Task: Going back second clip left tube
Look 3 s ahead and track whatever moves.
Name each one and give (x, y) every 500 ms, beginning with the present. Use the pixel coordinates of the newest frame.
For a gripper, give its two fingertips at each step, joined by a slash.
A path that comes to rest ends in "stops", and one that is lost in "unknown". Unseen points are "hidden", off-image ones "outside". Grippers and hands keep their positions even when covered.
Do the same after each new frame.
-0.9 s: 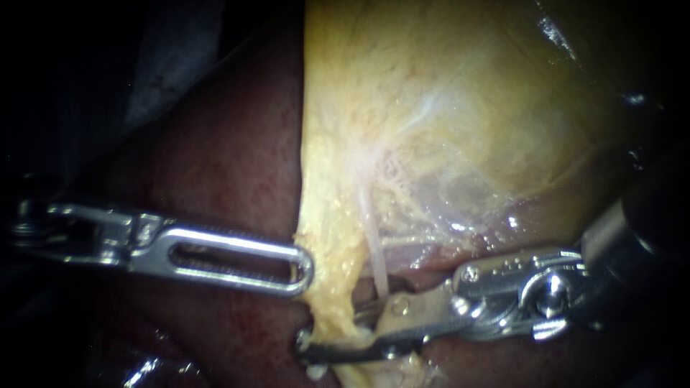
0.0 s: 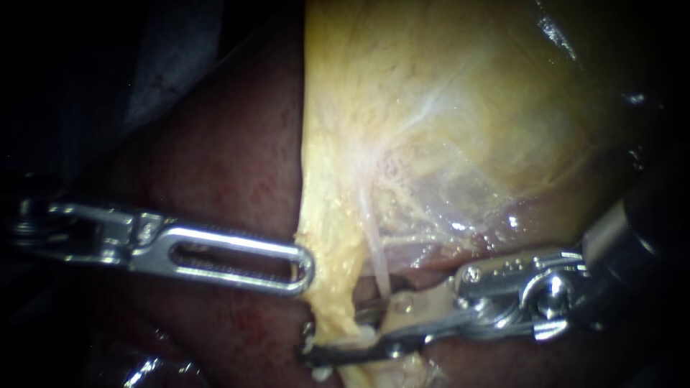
right gripper: (307, 330)/(305, 359) (314, 326)/(308, 366) (312, 321)/(305, 372) (314, 312)/(307, 371) (350, 286)/(342, 349) (419, 231)/(419, 296) (464, 195)/(468, 262)

